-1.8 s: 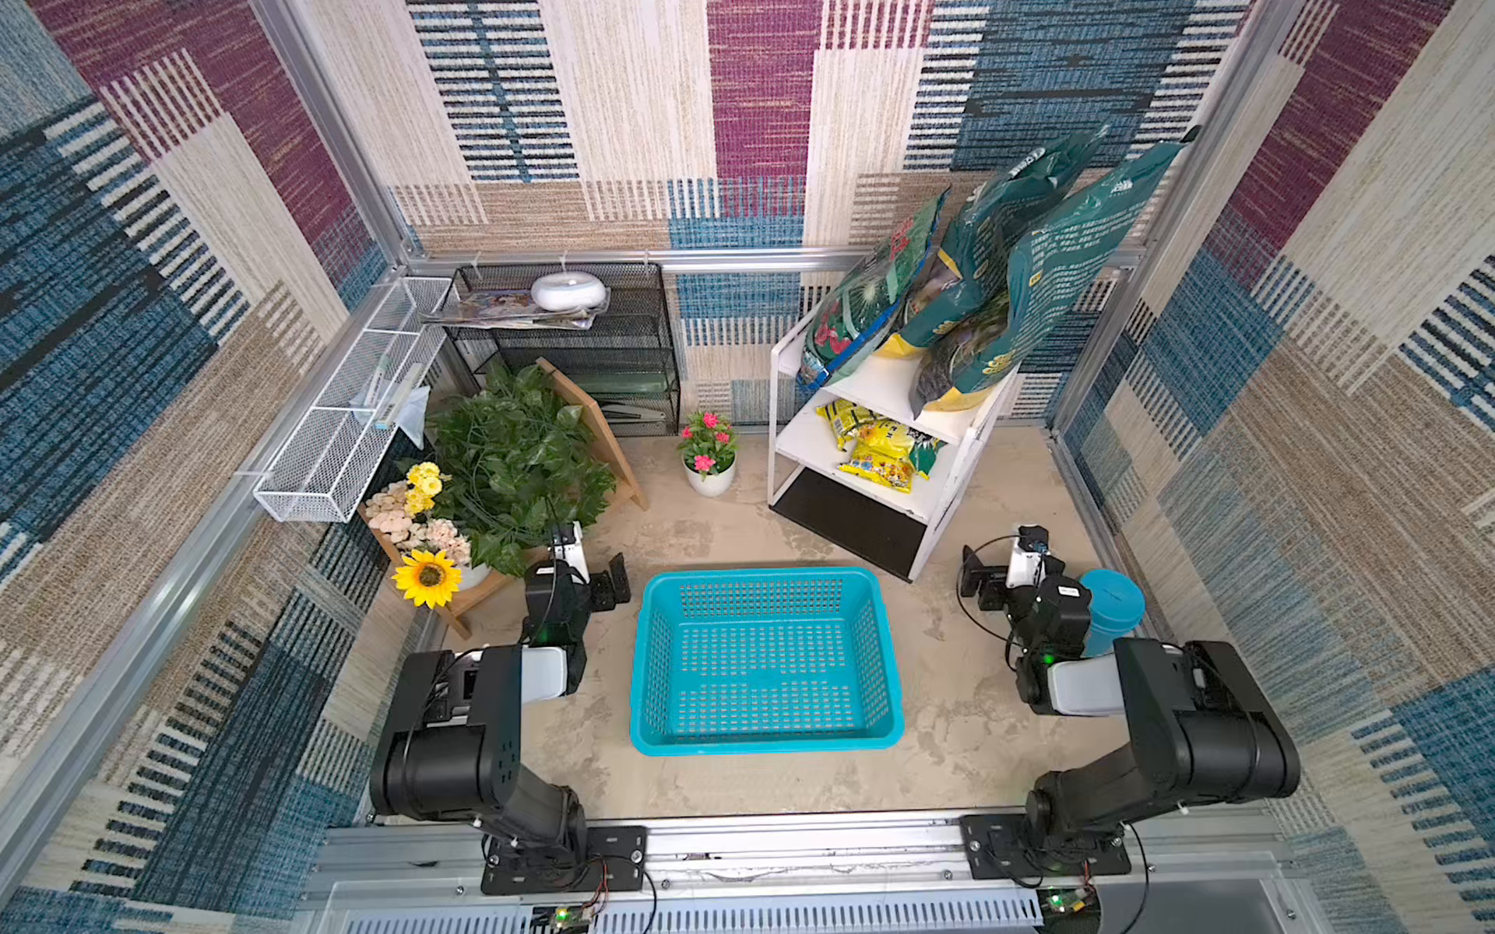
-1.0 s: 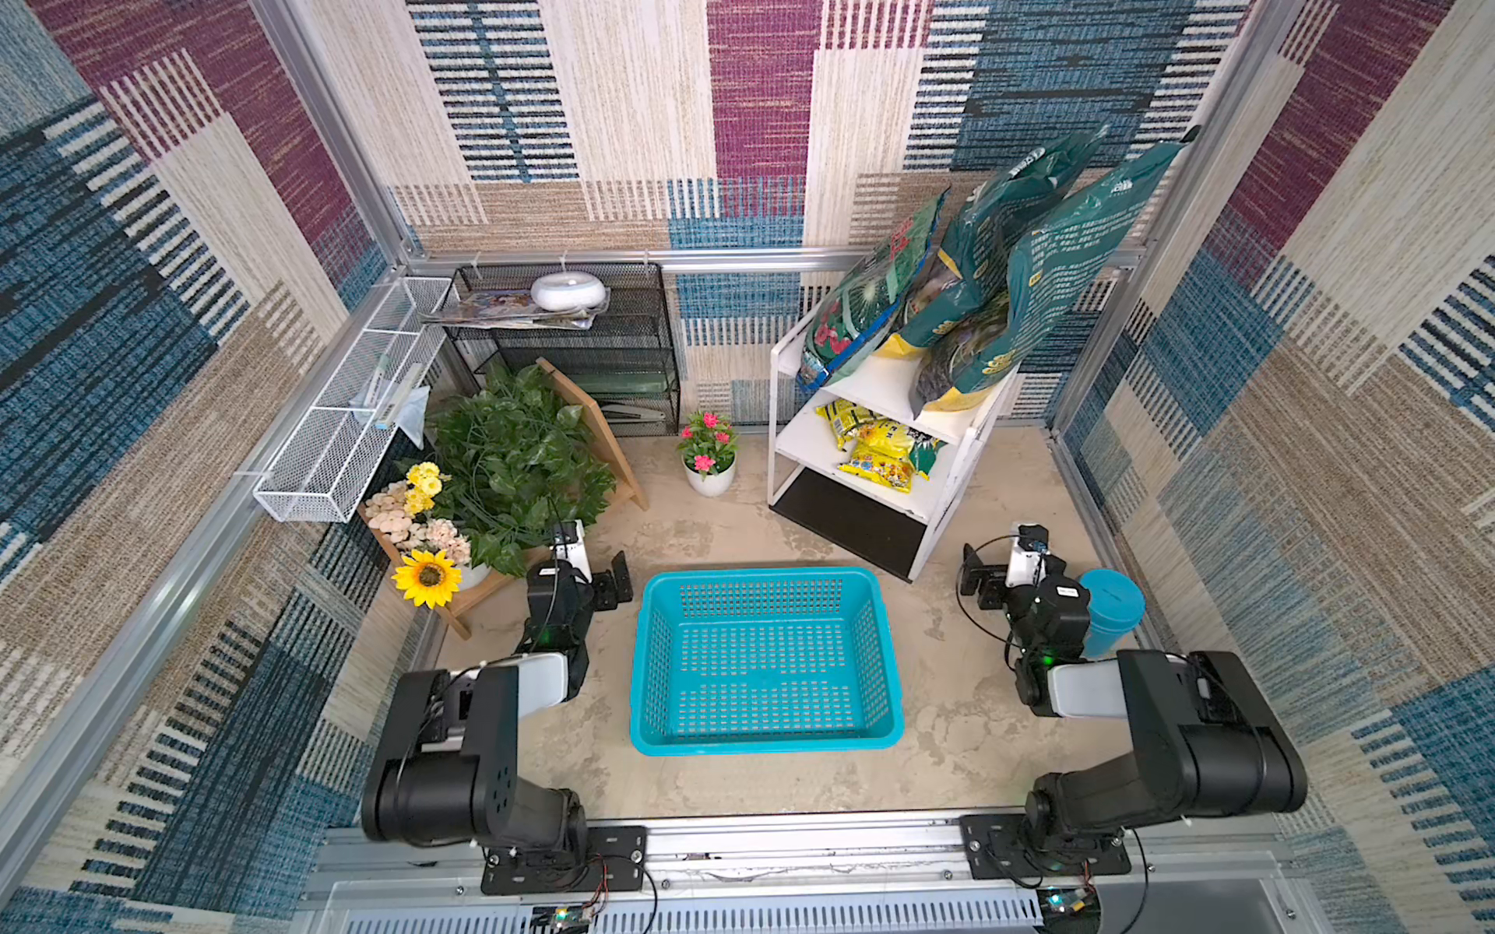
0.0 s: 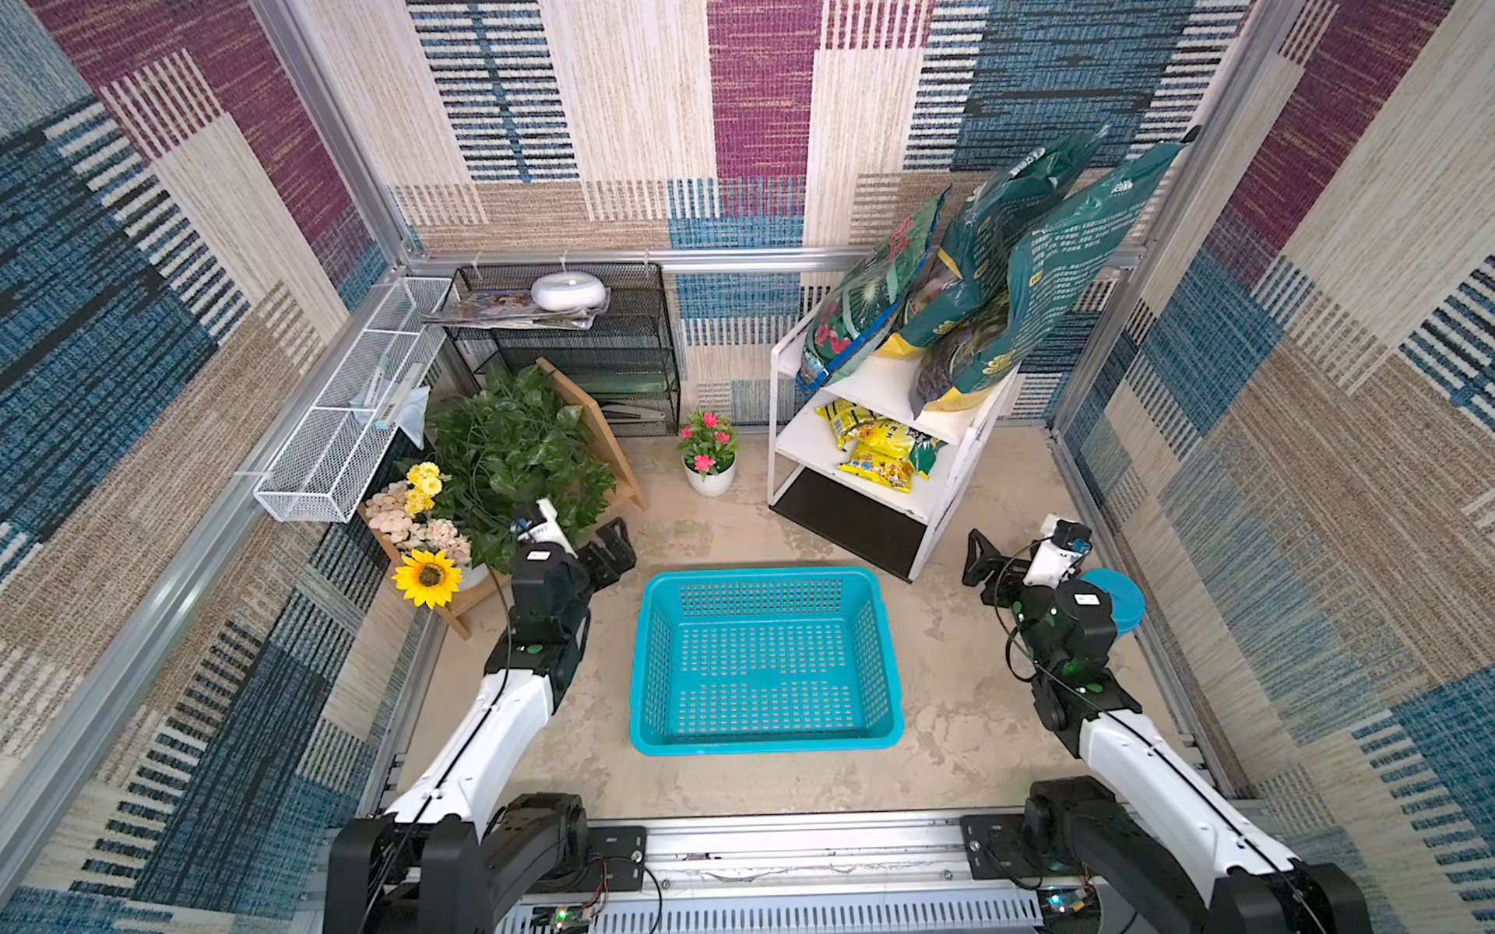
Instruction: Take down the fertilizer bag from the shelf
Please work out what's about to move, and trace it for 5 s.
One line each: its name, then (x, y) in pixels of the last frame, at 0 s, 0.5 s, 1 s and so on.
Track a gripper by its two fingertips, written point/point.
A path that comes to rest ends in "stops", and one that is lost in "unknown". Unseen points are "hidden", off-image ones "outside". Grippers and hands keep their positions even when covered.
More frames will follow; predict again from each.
light green bag with pink flower print: (867, 299) (867, 299) (867, 299) (867, 299) (867, 299) (869, 298) (861, 300) (829, 340) (825, 469) (818, 559) (832, 595)
robot's left gripper: (571, 549)/(621, 524) (650, 494)/(703, 486) (761, 380)/(817, 402) (839, 329)/(893, 366) (866, 307)/(912, 349) (886, 269)/(936, 308) (894, 257)/(897, 259) (811, 265)/(814, 266) (783, 405)/(786, 406) (810, 501)/(813, 502) (847, 532)/(850, 532)
robot's right gripper: (975, 531)/(1033, 542) (968, 573)/(1021, 576) (955, 577)/(1007, 577) (934, 579)/(987, 563) (939, 581)/(993, 554) (929, 585)/(982, 557) (923, 587)/(975, 559) (916, 589)/(968, 563) (921, 585)/(974, 563) (931, 579)/(986, 560) (932, 579)/(987, 560)

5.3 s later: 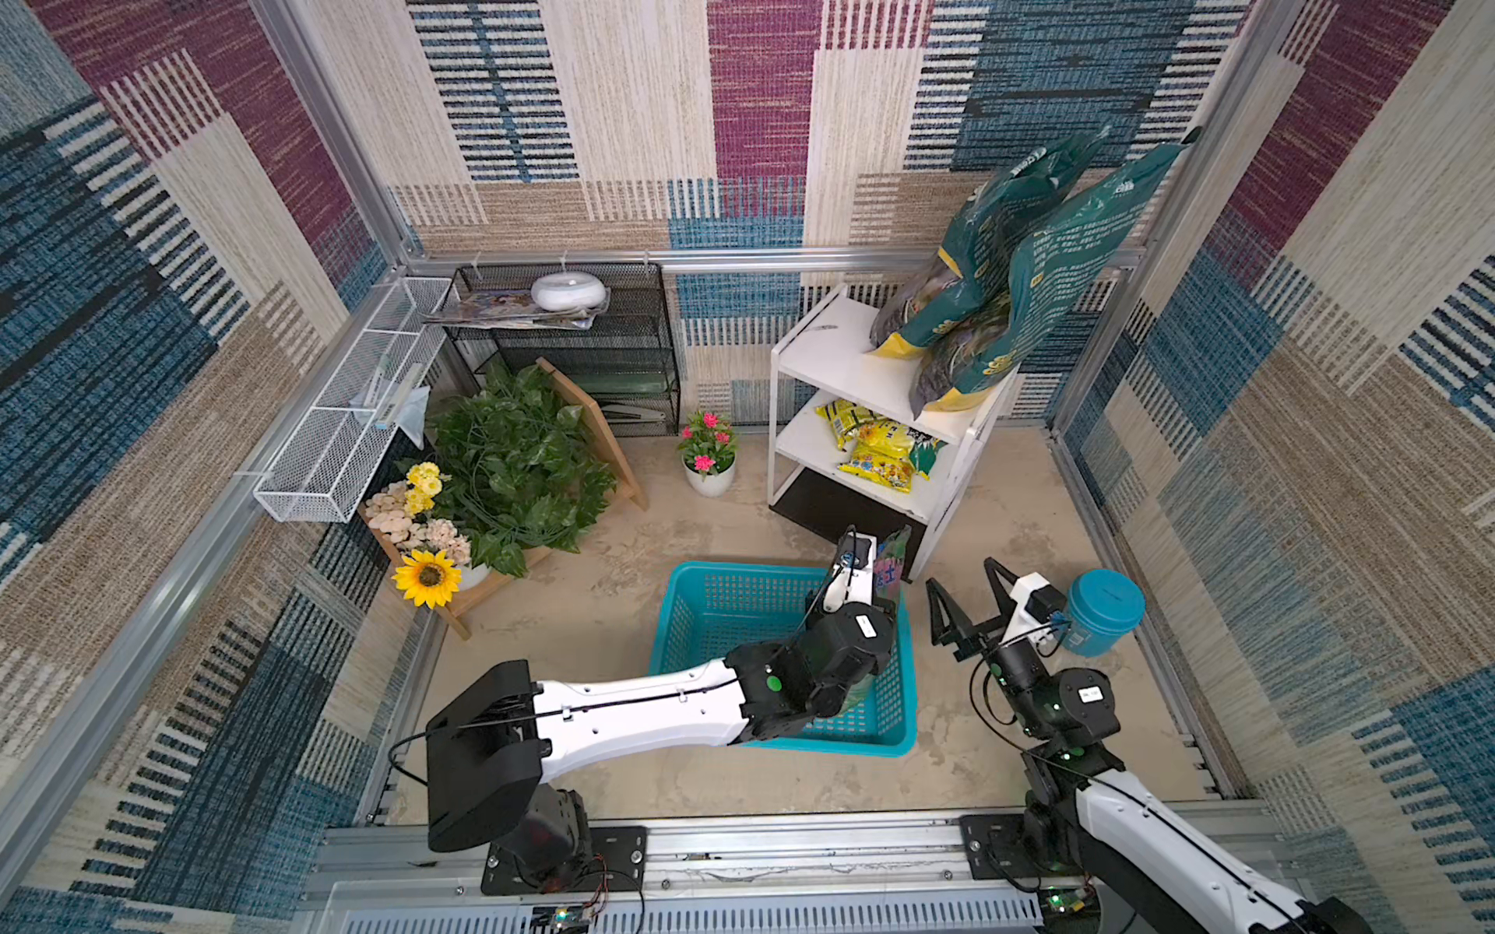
robot's left gripper: (871, 575)/(874, 576) (893, 594)/(895, 595) (885, 560)/(888, 560) (906, 612)/(909, 613) (860, 595)/(936, 613) (676, 513)/(756, 513) (646, 565)/(717, 561) (624, 579)/(691, 571) stops
robot's right gripper: (933, 579)/(987, 560) (935, 578)/(991, 560) (936, 578)/(991, 559) (936, 579)/(992, 560) (948, 574)/(1003, 568) (878, 510)/(931, 488) (723, 407)/(801, 386) (732, 315)/(802, 320) (870, 204)/(962, 234) (904, 205)/(993, 238) (949, 206)/(996, 226)

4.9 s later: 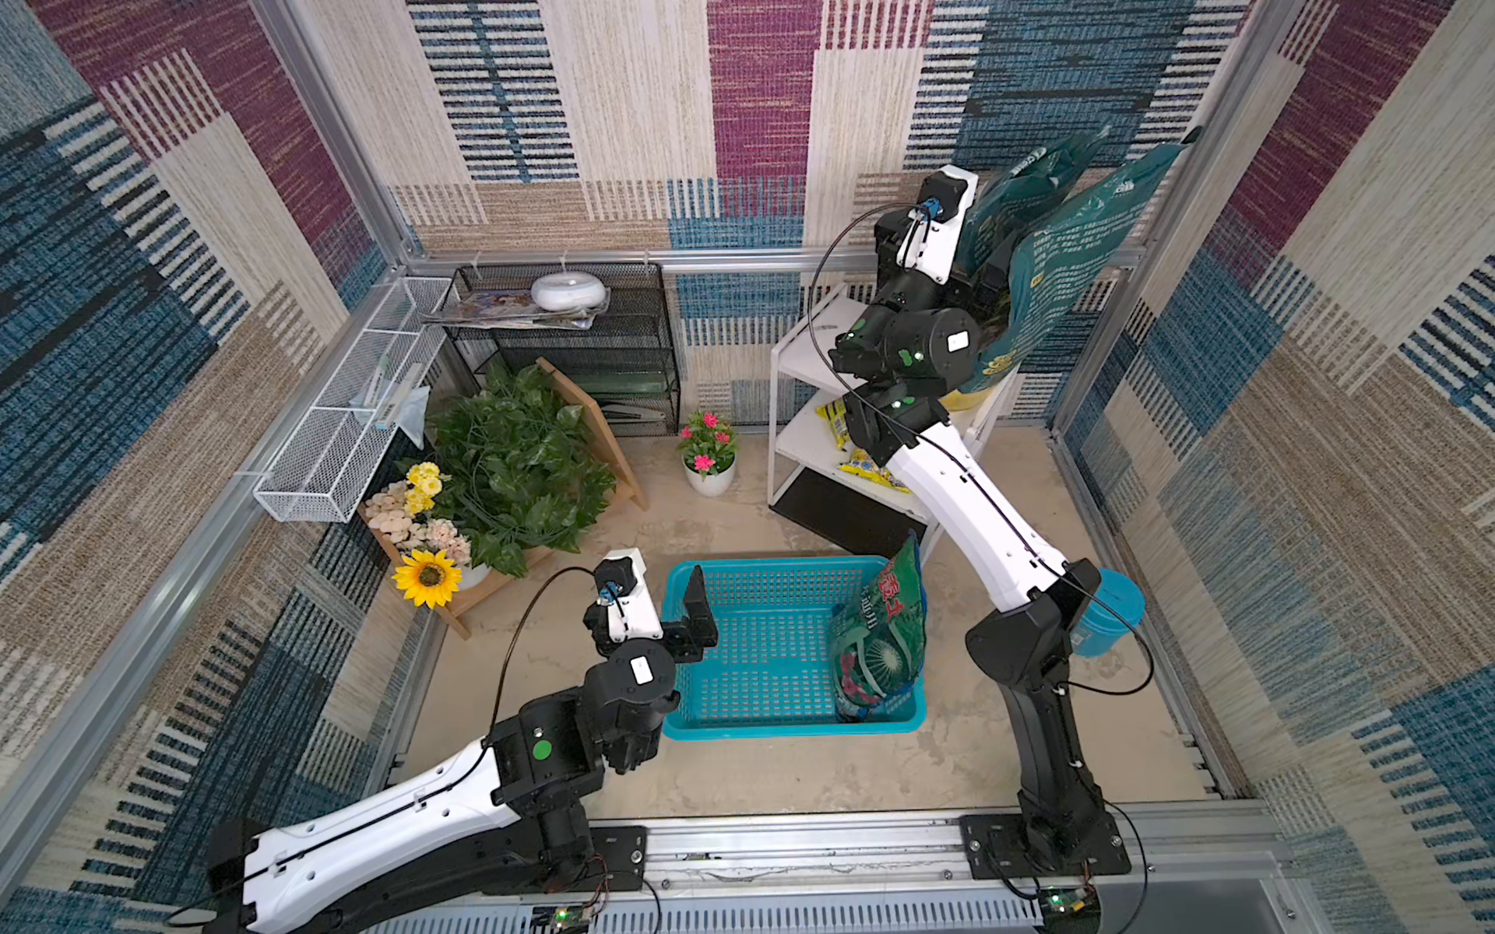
dark green soil bag: (981, 245) (969, 243) (892, 298) (830, 374) (755, 500) (791, 546) (823, 557) (818, 583) (820, 602) (823, 614) (830, 626)
robot's left gripper: (631, 576)/(697, 569) (629, 576)/(693, 569) (575, 586)/(637, 568) (539, 600)/(598, 575) (536, 601)/(593, 576) (538, 601)/(596, 576) stops
robot's right gripper: (934, 202)/(1012, 233) (931, 211)/(935, 212) (848, 206)/(853, 206) (786, 267)/(791, 265) (776, 446)/(780, 444) (824, 518)/(827, 517) (831, 503)/(835, 502) (836, 542)/(839, 540) (846, 577)/(848, 575) (851, 605)/(853, 603) (866, 645)/(868, 643)

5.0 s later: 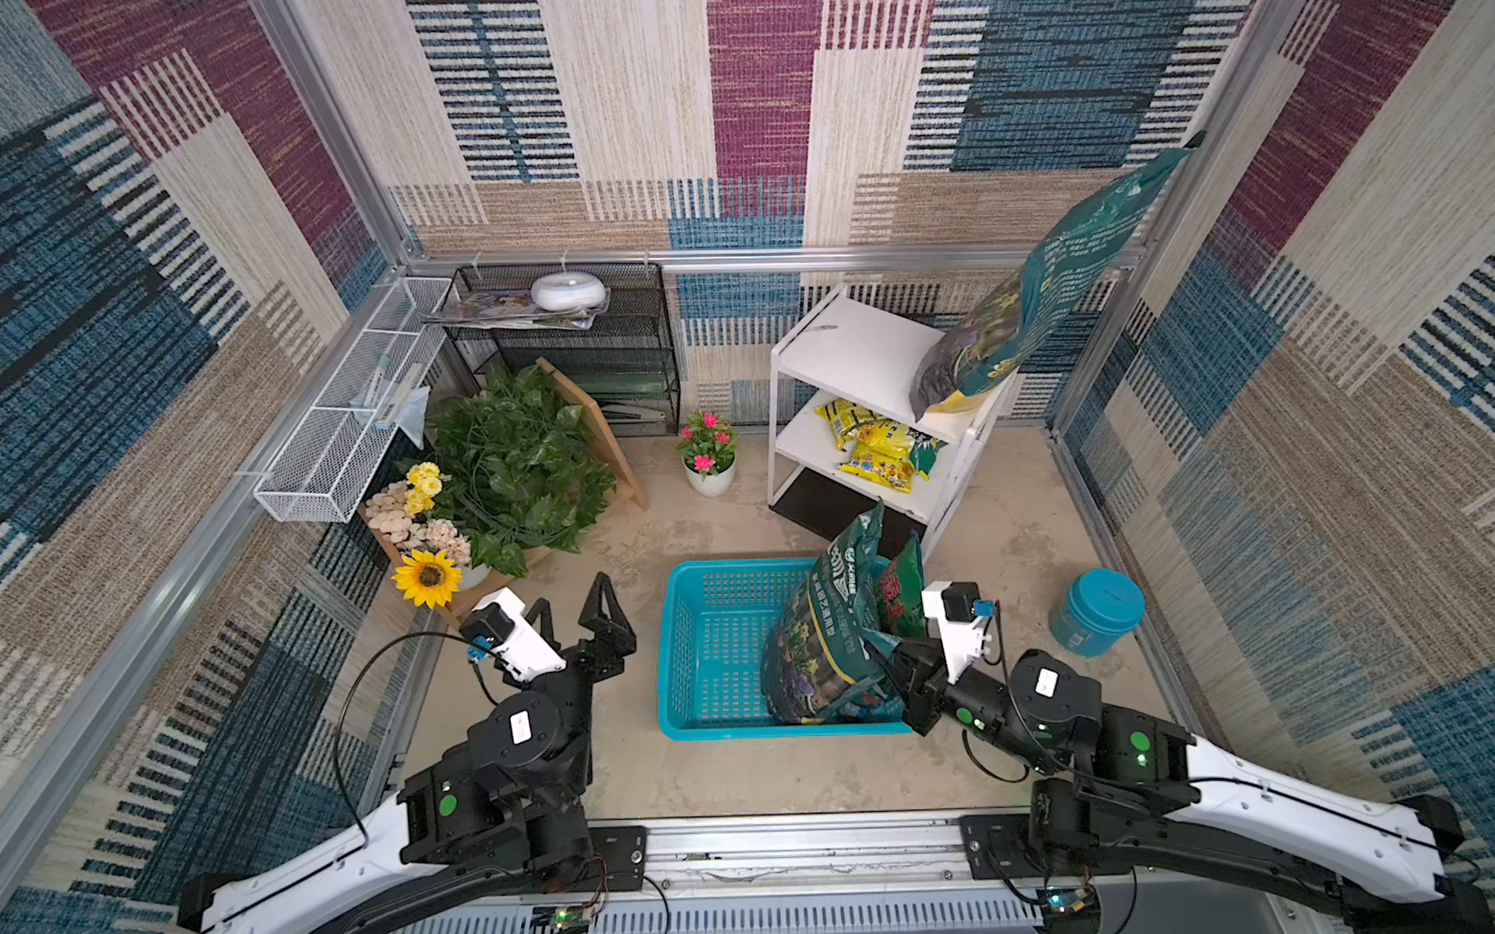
dark green soil bag: (1042, 280) (1042, 280) (1042, 280) (1042, 280) (1035, 280) (1002, 296) (919, 323) (795, 437) (780, 501) (782, 551) (770, 569)
robot's right gripper: (866, 644)/(868, 642) (838, 558)/(903, 538) (950, 363)/(1048, 389) (972, 313)/(1066, 334) (987, 281)/(1069, 298) (1021, 279)/(1026, 280) (938, 305)/(942, 304) (799, 422)/(803, 420) (799, 501)/(803, 499) (785, 527)/(789, 526) (790, 550)/(794, 550)

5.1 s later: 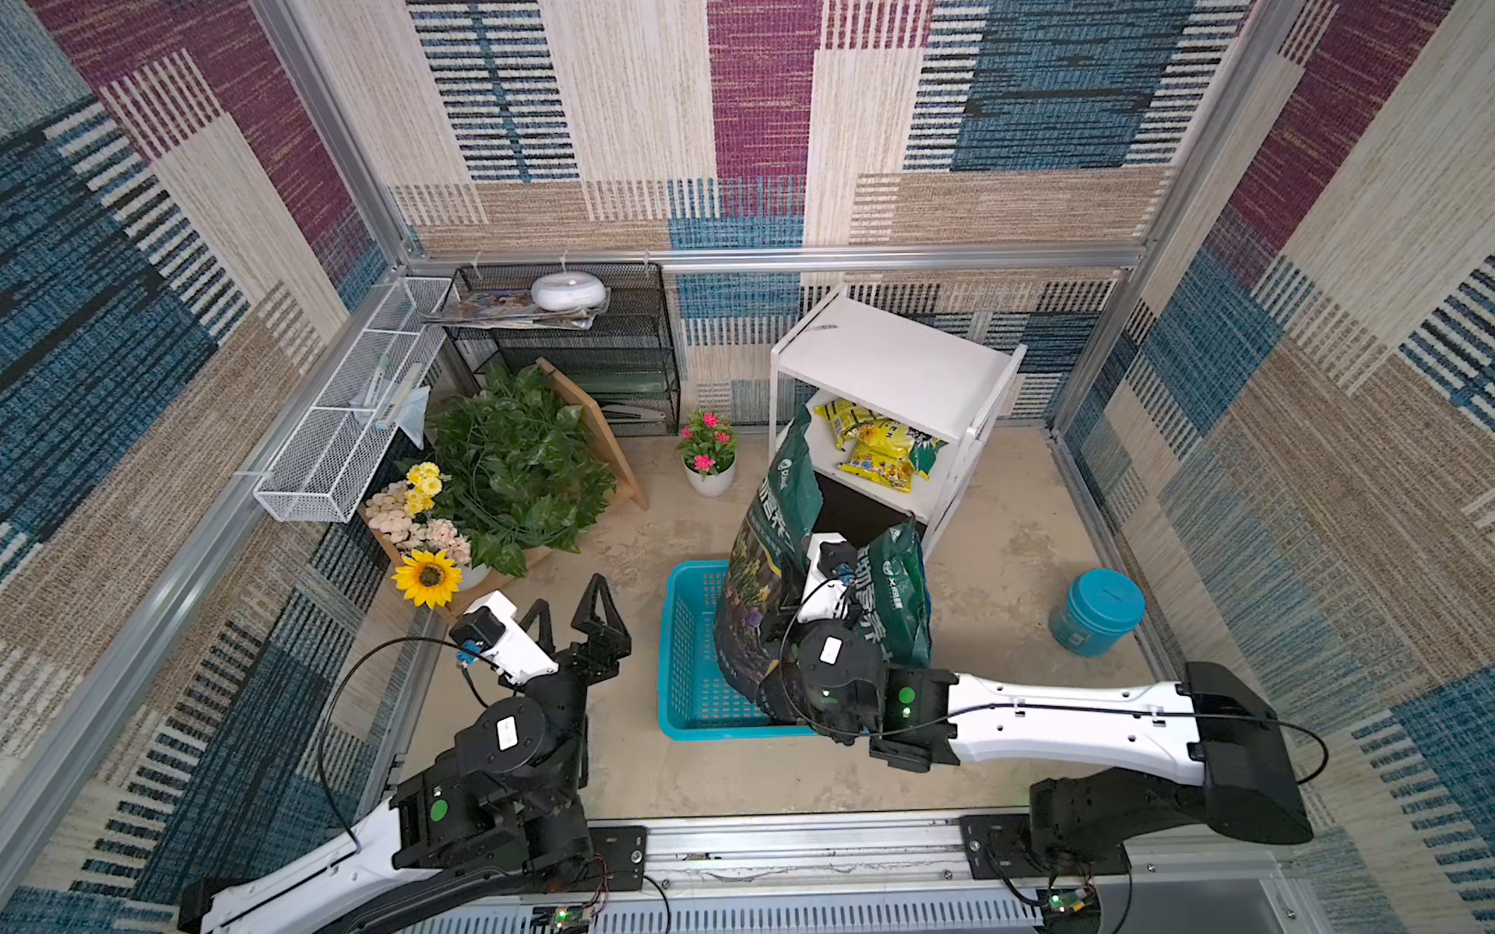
dark green soil bag: (769, 570) (759, 589) (753, 600) (751, 614) (754, 620) (757, 621) stops
robot's left gripper: (547, 600)/(603, 577) (546, 600)/(602, 577) (547, 601)/(603, 578) (547, 601)/(603, 578) (546, 601)/(602, 578) (550, 601)/(606, 578) (571, 590)/(631, 574) (695, 482)/(763, 489) (820, 434)/(867, 432) (859, 454)/(900, 443) (875, 498)/(911, 480)
robot's right gripper: (787, 556)/(791, 556) (782, 588)/(785, 588) (773, 600)/(776, 600) (776, 634)/(779, 635) (754, 638)/(823, 646) (748, 554)/(834, 565) (808, 412)/(893, 403) (908, 450)/(994, 435) (1018, 469)/(1108, 471) stops

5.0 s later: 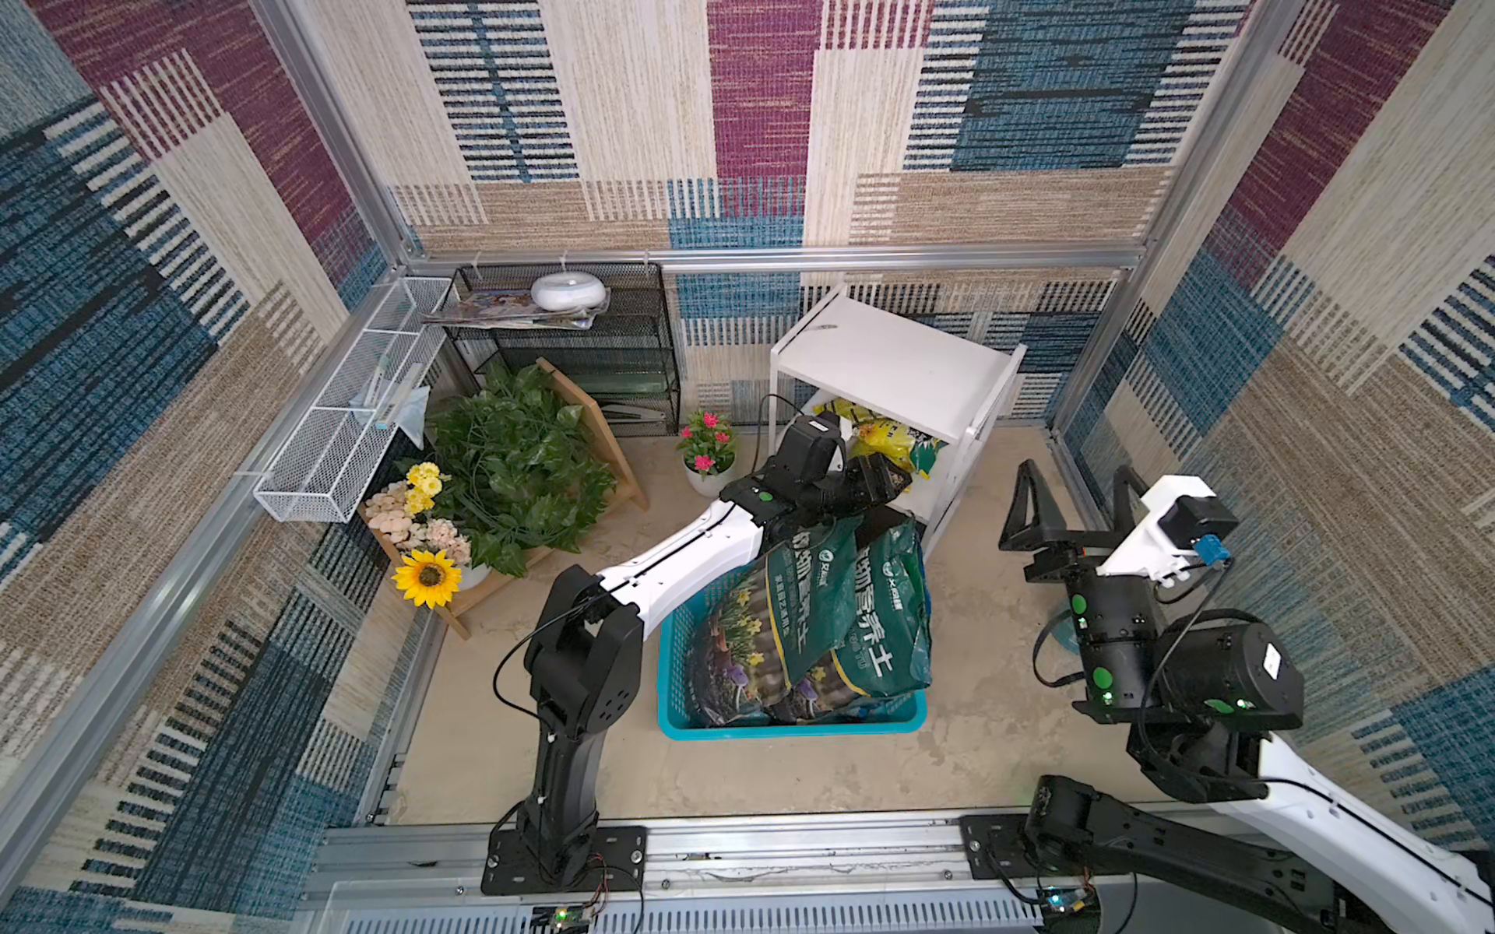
yellow and green fertilizer packet: (899, 444) (899, 444) (899, 444) (899, 444) (899, 444) (902, 444) (871, 452) (805, 477) (751, 433) (715, 524) (717, 574)
robot's left gripper: (874, 496)/(910, 478) (896, 493)/(930, 474) (921, 485)/(954, 465) (923, 484)/(955, 464) (930, 471)/(931, 471) (917, 468)/(920, 466) (886, 480)/(889, 479) (845, 438)/(847, 437) (769, 411)/(772, 410) (739, 515)/(742, 515) (735, 561)/(737, 560)
robot's right gripper: (1021, 464)/(1113, 468) (1023, 465)/(1114, 470) (1021, 467)/(1112, 471) (1021, 467)/(1112, 471) (1022, 469)/(1113, 472) (1018, 469)/(1108, 472) (1009, 470)/(1098, 471) (989, 468)/(1079, 467) (978, 470)/(1067, 466) (913, 468)/(1000, 455) (897, 472)/(981, 458)

